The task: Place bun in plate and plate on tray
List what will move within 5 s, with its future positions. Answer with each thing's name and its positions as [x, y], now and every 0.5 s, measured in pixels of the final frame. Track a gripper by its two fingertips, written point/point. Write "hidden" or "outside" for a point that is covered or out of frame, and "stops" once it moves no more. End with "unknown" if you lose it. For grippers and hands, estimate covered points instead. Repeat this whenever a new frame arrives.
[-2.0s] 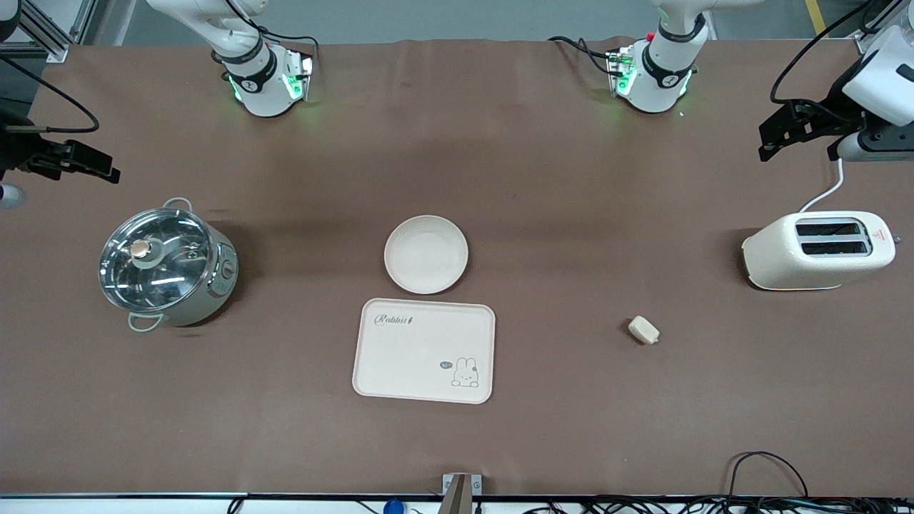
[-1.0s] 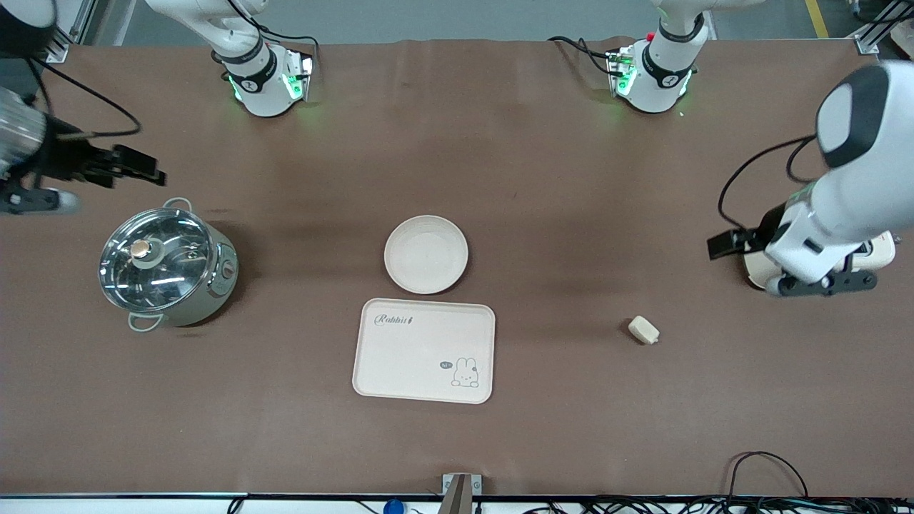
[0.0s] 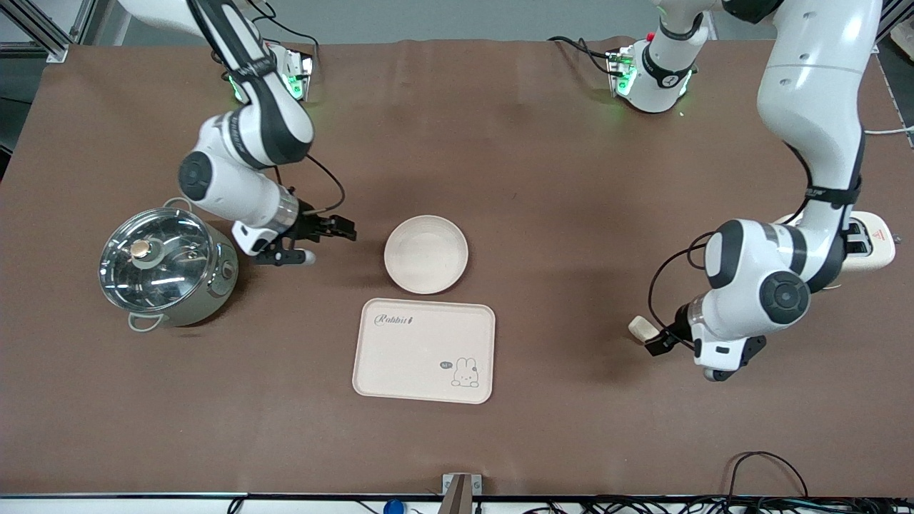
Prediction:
small white bun: [644, 330] [644, 330] [641, 329] [620, 322] [529, 287] [455, 254] [438, 250] [442, 253] [445, 253] [451, 257] [462, 267]
round white plate: [426, 254] [426, 254] [426, 254] [426, 254] [426, 254] [426, 254] [426, 254] [427, 255] [429, 256] [434, 259] [444, 265]
robot's left gripper: [650, 344]/[679, 320] [629, 346]/[657, 323] [630, 340]/[648, 325] [618, 334]/[627, 327] [521, 294]/[531, 287] [451, 252]/[461, 245] [428, 255]/[441, 245] [430, 272]/[459, 249] [516, 292]/[552, 266] [652, 279]/[699, 260] [749, 227]/[807, 217]
robot's right gripper: [320, 238]/[354, 237] [355, 248]/[388, 247] [367, 251]/[393, 251] [374, 251]/[396, 251] [380, 250]/[401, 250] [381, 251]/[401, 251] [381, 252]/[401, 252] [384, 253]/[399, 252] [392, 254]/[394, 254] [396, 255]/[398, 255] [405, 259]/[407, 259]

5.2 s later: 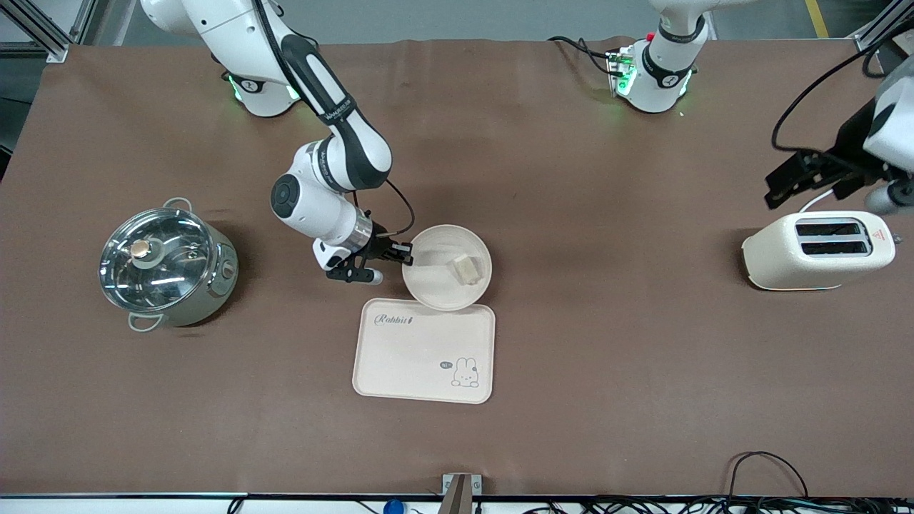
small white bun: [466, 270] [456, 309] [450, 336] stops
round white plate: [447, 267] [438, 307] [433, 335] [433, 340] stops
robot's left gripper: [769, 206]/[830, 197] [757, 158]/[820, 151] stops
robot's right gripper: [408, 262]/[410, 262] [400, 294]/[403, 294] [394, 330]/[396, 331] [395, 334]/[397, 334] [390, 333]/[402, 335] [384, 331]/[400, 334] [351, 322]/[381, 326] [281, 300]/[317, 301] [168, 257]/[216, 255] [71, 205]/[126, 207] outside/[56, 150]

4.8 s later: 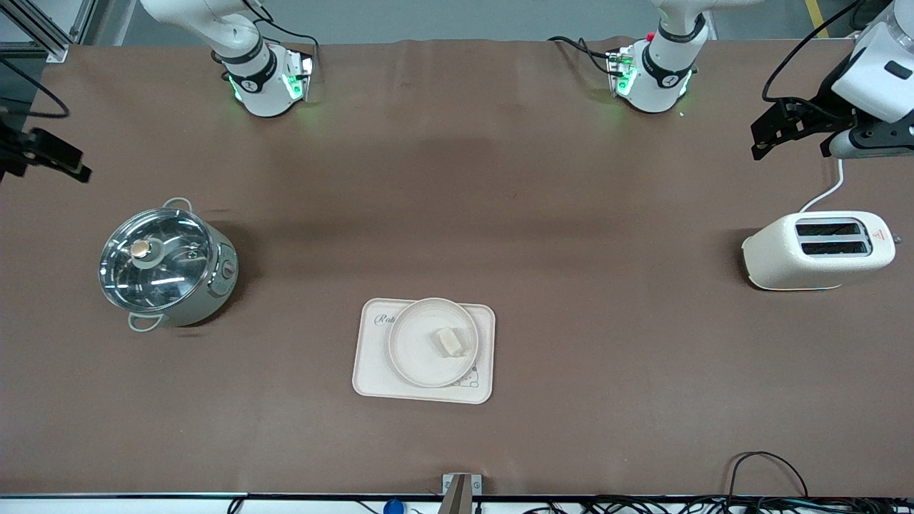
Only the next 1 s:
robot's right gripper: [27, 170]/[85, 176] outside/[42, 118] outside/[54, 118]

